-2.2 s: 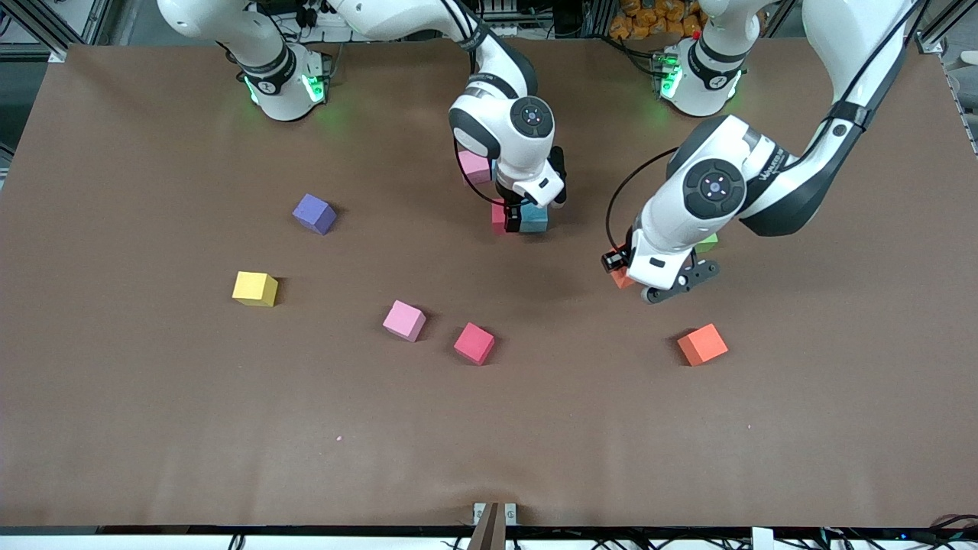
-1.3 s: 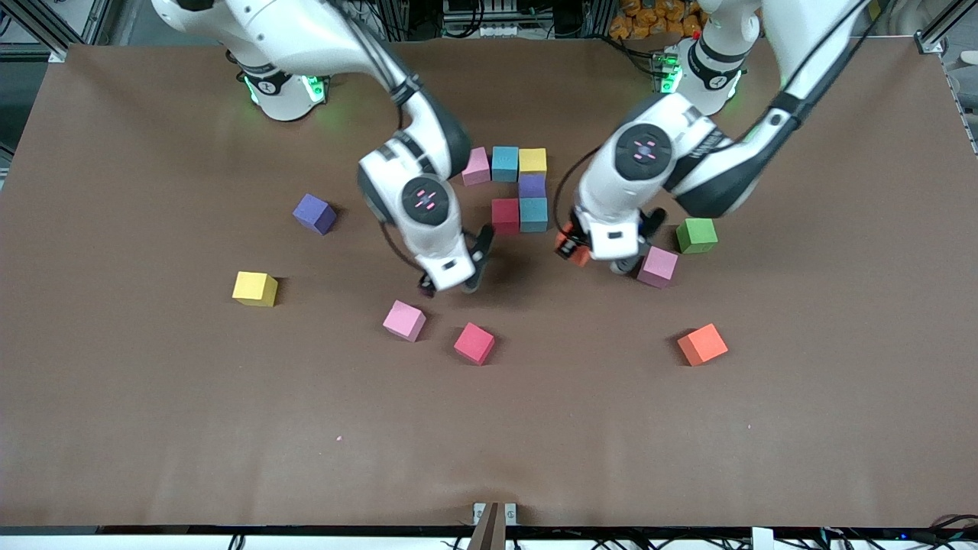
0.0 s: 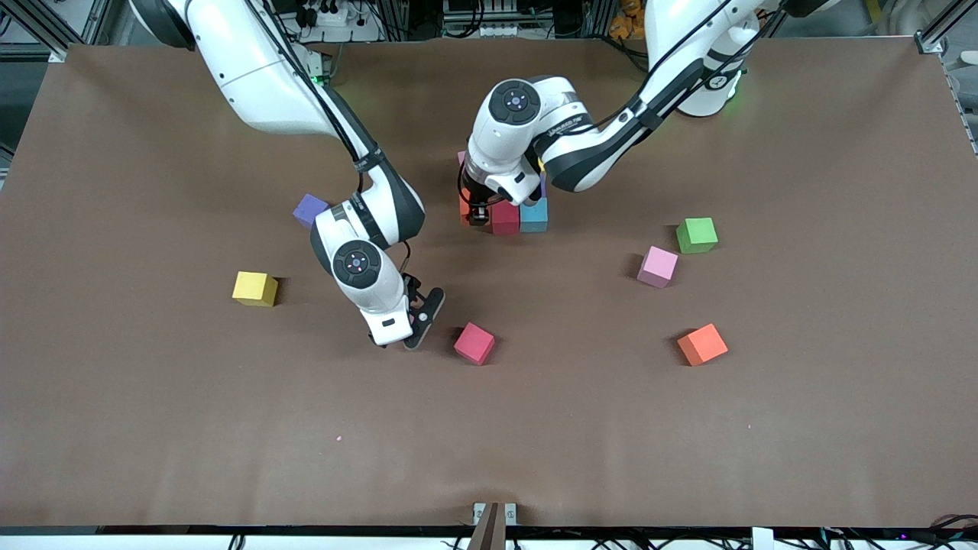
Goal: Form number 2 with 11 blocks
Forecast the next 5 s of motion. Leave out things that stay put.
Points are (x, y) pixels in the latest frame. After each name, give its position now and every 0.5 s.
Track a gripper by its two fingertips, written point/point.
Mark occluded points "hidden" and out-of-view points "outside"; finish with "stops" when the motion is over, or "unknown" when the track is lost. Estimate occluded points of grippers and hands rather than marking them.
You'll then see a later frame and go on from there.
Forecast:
pink block: hidden hidden hidden (393, 336) (392, 336) (394, 334) (396, 331) (404, 324) (418, 314) (438, 299) (467, 271)
robot's left gripper: (470, 219)/(469, 196) (466, 222)/(466, 201) (468, 231)/(467, 210) (470, 232)/(469, 211) (470, 232)/(469, 211) (474, 235)/(473, 214) (473, 239)/(473, 205) (472, 242)/(474, 207) (493, 263)/(498, 226) (545, 305)/(559, 267) (612, 315)/(646, 288)
robot's right gripper: (392, 336)/(412, 301) (393, 336)/(411, 305) (382, 342)/(396, 321) (370, 344)/(389, 326) (371, 340)/(394, 327) (377, 334)/(401, 325) (380, 331)/(404, 323) (391, 325)/(415, 318) (410, 310)/(435, 305) (427, 295)/(451, 292) (449, 273)/(474, 271)

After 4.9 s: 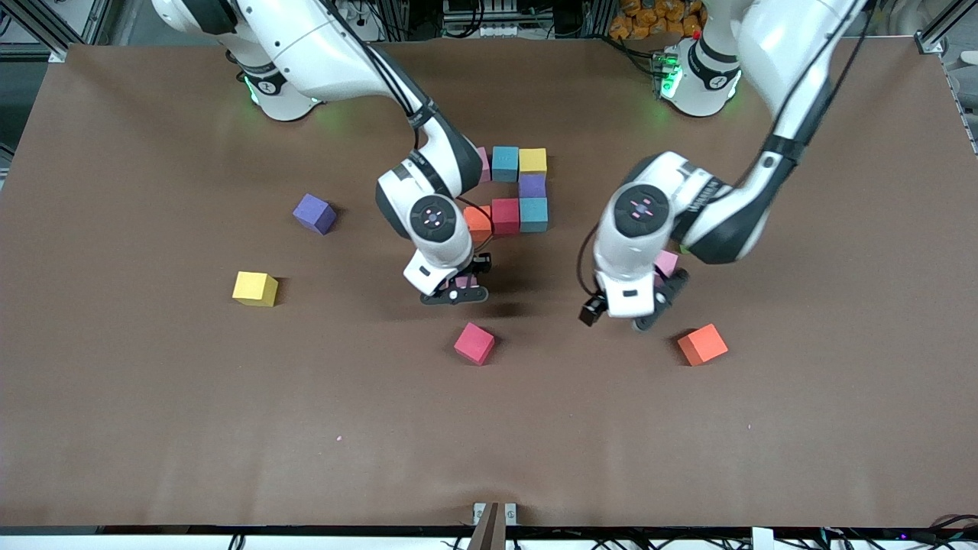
pink block: (463, 277) (475, 257) (476, 254) (476, 252) stops
robot's left gripper: (595, 317)/(623, 285) (636, 303)/(682, 294) (638, 284)/(683, 284) (643, 274)/(686, 279) (635, 267)/(675, 273) (636, 265)/(676, 271) (639, 263)/(678, 269) (644, 266)/(671, 270) (635, 283)/(661, 286) (588, 286)/(614, 290) (539, 289)/(563, 290)
robot's right gripper: (448, 275)/(473, 273) (458, 262)/(482, 261) (458, 261)/(482, 259) (465, 252)/(488, 251) (465, 250)/(487, 249) (466, 249)/(489, 247) (466, 246)/(488, 244) (459, 243)/(492, 241) (458, 244)/(497, 241) (434, 261)/(476, 263) (393, 294)/(434, 302)

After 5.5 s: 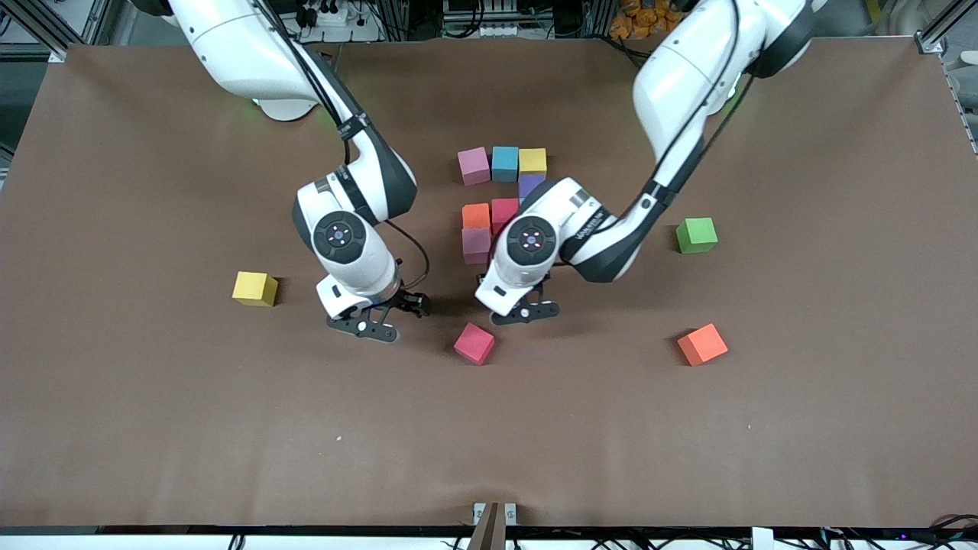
robot's left gripper: (497, 288)/(520, 284) (479, 282)/(502, 276) (475, 279)/(497, 274) (473, 275)/(495, 270) (471, 273)/(494, 269) (468, 271)/(491, 268) (464, 272)/(495, 267) (457, 276)/(497, 269) (502, 286)/(546, 276) (624, 320)/(669, 308) (697, 330)/(738, 312)
robot's right gripper: (377, 303)/(418, 313) (369, 306)/(410, 317) (368, 312)/(406, 326) (358, 318)/(395, 333) (358, 318)/(396, 334) (358, 318)/(396, 334) (358, 318)/(397, 333) (359, 318)/(397, 333) (378, 321)/(416, 337) (424, 331)/(460, 349) (442, 342)/(477, 359)

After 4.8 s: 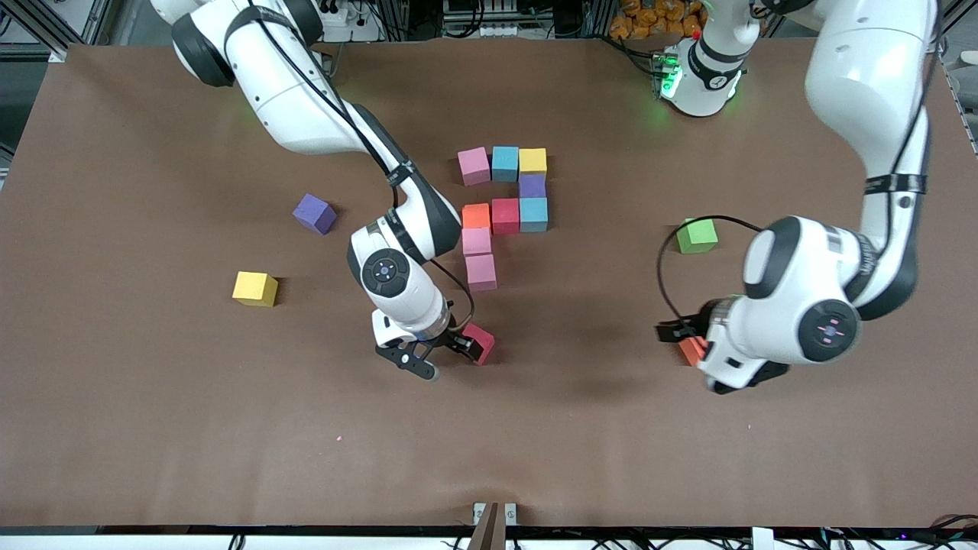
crimson block: (474, 344) (474, 344) (472, 345) (475, 341) (483, 332) (516, 303) (526, 287) (524, 282) (523, 278) stops
robot's left gripper: (665, 328)/(708, 313) (696, 327)/(737, 309) (700, 333)/(739, 314) (697, 337)/(735, 318) (690, 343)/(726, 324) (688, 346)/(724, 327) (686, 349)/(721, 331) (685, 352)/(719, 335) (688, 351)/(714, 338) (691, 350)/(711, 340) (686, 353)/(705, 341)
robot's right gripper: (436, 339)/(472, 356) (449, 342)/(484, 359) (455, 335)/(490, 350) (458, 337)/(482, 347) (473, 325)/(497, 333) (506, 307)/(532, 306) (523, 299)/(545, 286) (517, 290)/(533, 270) (524, 287)/(532, 263) (527, 283)/(529, 259) (519, 286)/(519, 262)

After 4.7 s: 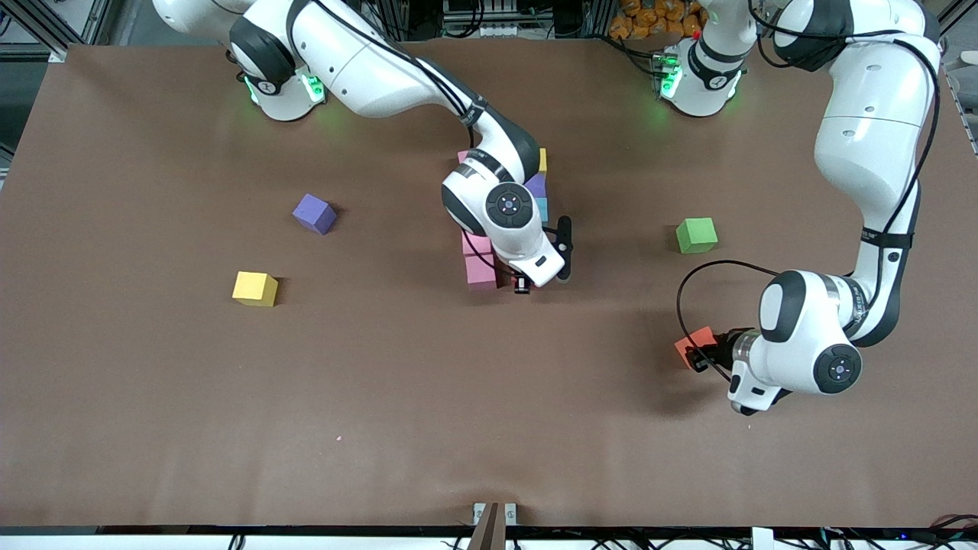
orange block: (697, 347) (687, 345) (677, 343) (660, 335) (629, 327) (610, 318) (591, 305) (572, 294) (561, 283) (550, 275) (545, 273)
robot's left gripper: (690, 352)/(710, 340) (685, 353)/(704, 340) (670, 354)/(687, 337) (658, 348)/(671, 326) (620, 343)/(627, 319) (610, 331)/(614, 307) (589, 316)/(588, 291) (570, 305)/(568, 282) (561, 292)/(559, 270) (550, 284)/(548, 262) (546, 282)/(544, 261)
robot's right gripper: (525, 284)/(526, 260) (517, 285)/(516, 261) (512, 284)/(510, 260) (511, 284)/(509, 260) (510, 286)/(507, 259) (508, 287)/(505, 249) (508, 283)/(505, 245) (457, 325)/(462, 284) (391, 353)/(408, 310) (257, 362)/(289, 324) (217, 318)/(255, 290)

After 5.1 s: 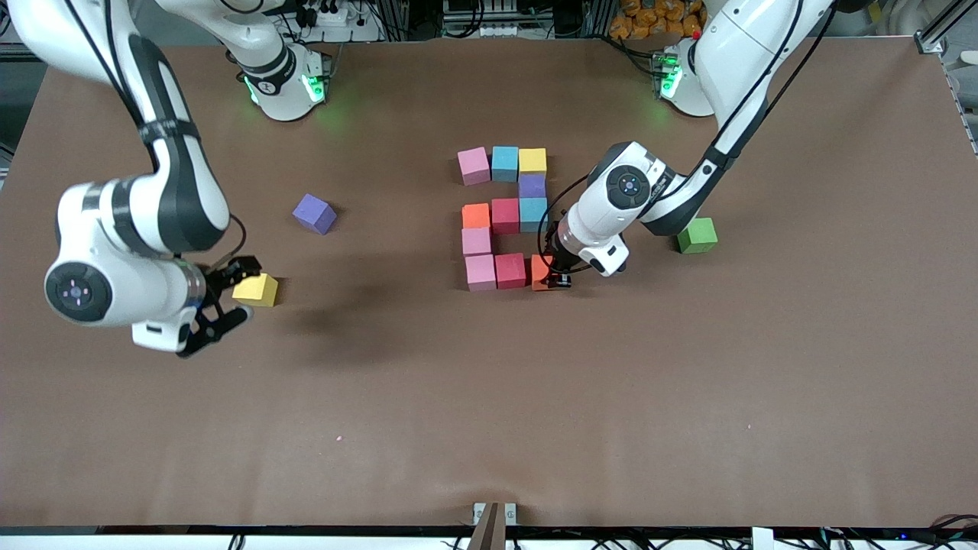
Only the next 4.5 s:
robot's left gripper: (545, 282)/(543, 260) (542, 280)/(540, 259) (540, 280)/(538, 258) (535, 277)/(533, 256) (535, 284)/(533, 248) (535, 284)/(532, 246) (562, 302)/(569, 260) (601, 312)/(623, 273) (663, 320)/(698, 288) (759, 291)/(812, 273)
robot's right gripper: (216, 298)/(256, 272) (213, 242)/(256, 223) (192, 242)/(241, 230) (150, 241)/(203, 232) (89, 222)/(147, 218) (57, 216)/(119, 215) (52, 214)/(112, 210) (62, 211)/(122, 206) stops

